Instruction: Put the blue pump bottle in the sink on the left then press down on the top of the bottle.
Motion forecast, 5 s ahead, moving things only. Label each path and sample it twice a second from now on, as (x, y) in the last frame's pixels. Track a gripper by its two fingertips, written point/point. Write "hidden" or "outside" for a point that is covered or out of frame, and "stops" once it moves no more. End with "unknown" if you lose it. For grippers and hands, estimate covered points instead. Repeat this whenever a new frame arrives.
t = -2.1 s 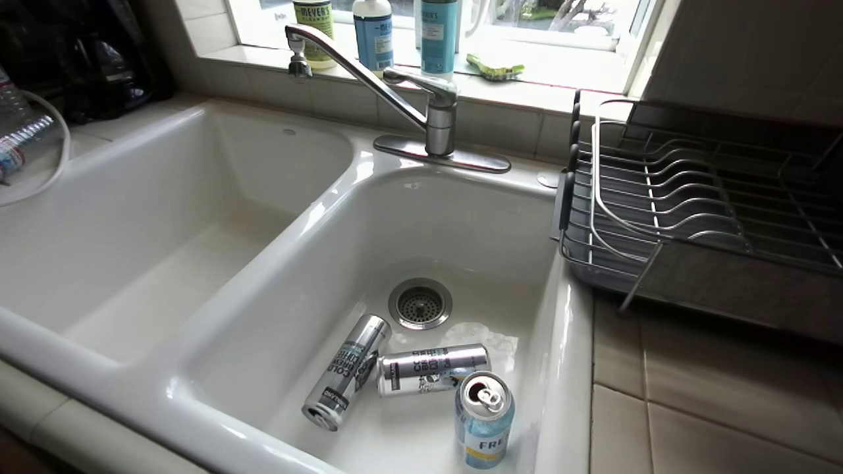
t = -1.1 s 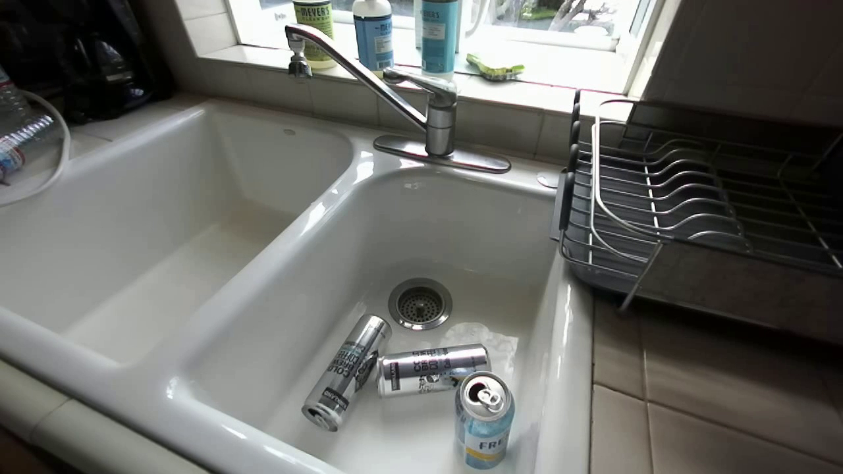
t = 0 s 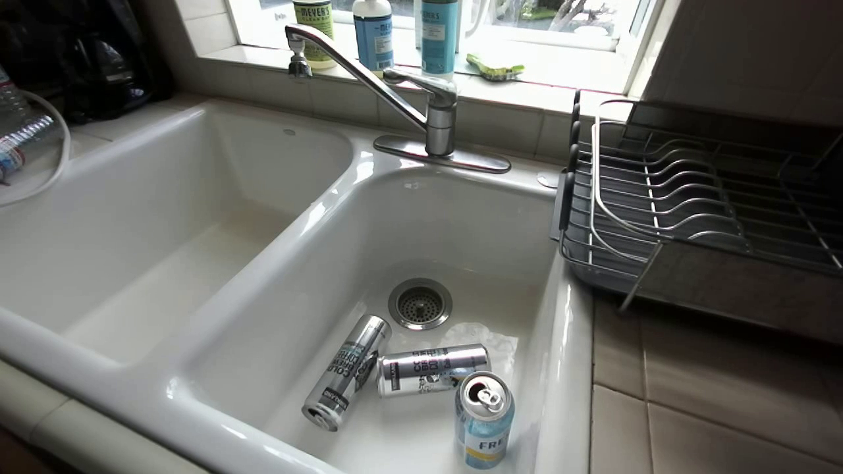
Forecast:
blue pump bottle: (374, 32) (363, 24) (351, 16) (338, 9) (324, 3) (299, 3) (256, 18) (205, 60) (211, 113) (216, 121) (206, 142)
gripper: outside outside outside outside outside outside outside outside (201, 59)/(190, 57) (200, 56)/(189, 54) (193, 75)/(182, 74)

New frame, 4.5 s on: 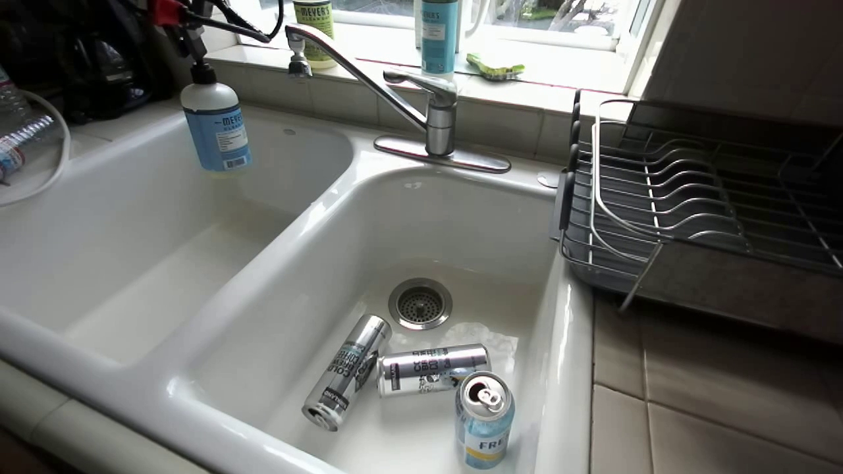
blue pump bottle: (216, 121) (205, 144) (213, 182) (227, 222) (233, 244) (238, 244) (230, 251) stops
gripper: (200, 56)/(189, 54) (191, 78)/(180, 77) (188, 128)/(177, 127) (210, 178)/(200, 178) (216, 205)/(207, 205) (223, 205)/(214, 206) (219, 213)/(210, 213) (224, 210)/(196, 212) (231, 198)/(175, 203) (213, 196)/(173, 199) (198, 199)/(192, 200)

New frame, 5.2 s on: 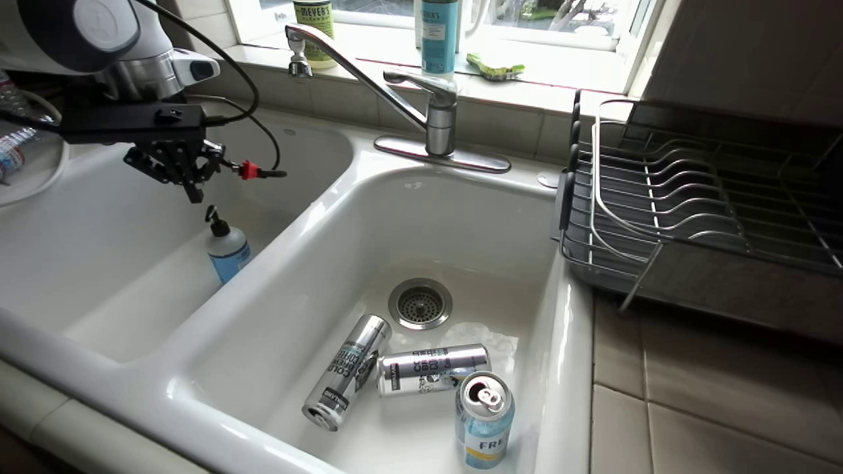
gripper: (198, 200)/(198, 200) (201, 201)/(200, 201) (205, 206)/(204, 206) (209, 205)/(208, 205) (211, 209)/(210, 209) stops

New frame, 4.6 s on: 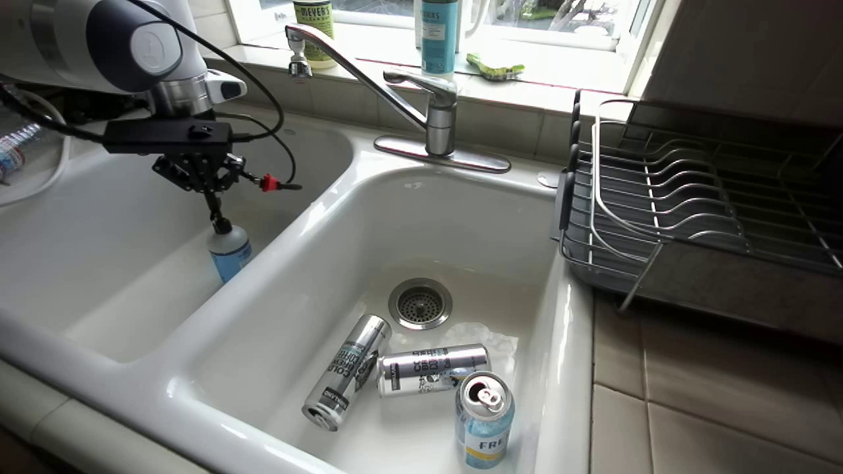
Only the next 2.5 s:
gripper: (216, 207)/(216, 207) (217, 208)/(216, 208) (229, 210)/(197, 210) (227, 194)/(168, 194) (190, 163)/(121, 165) (162, 124)/(88, 127)

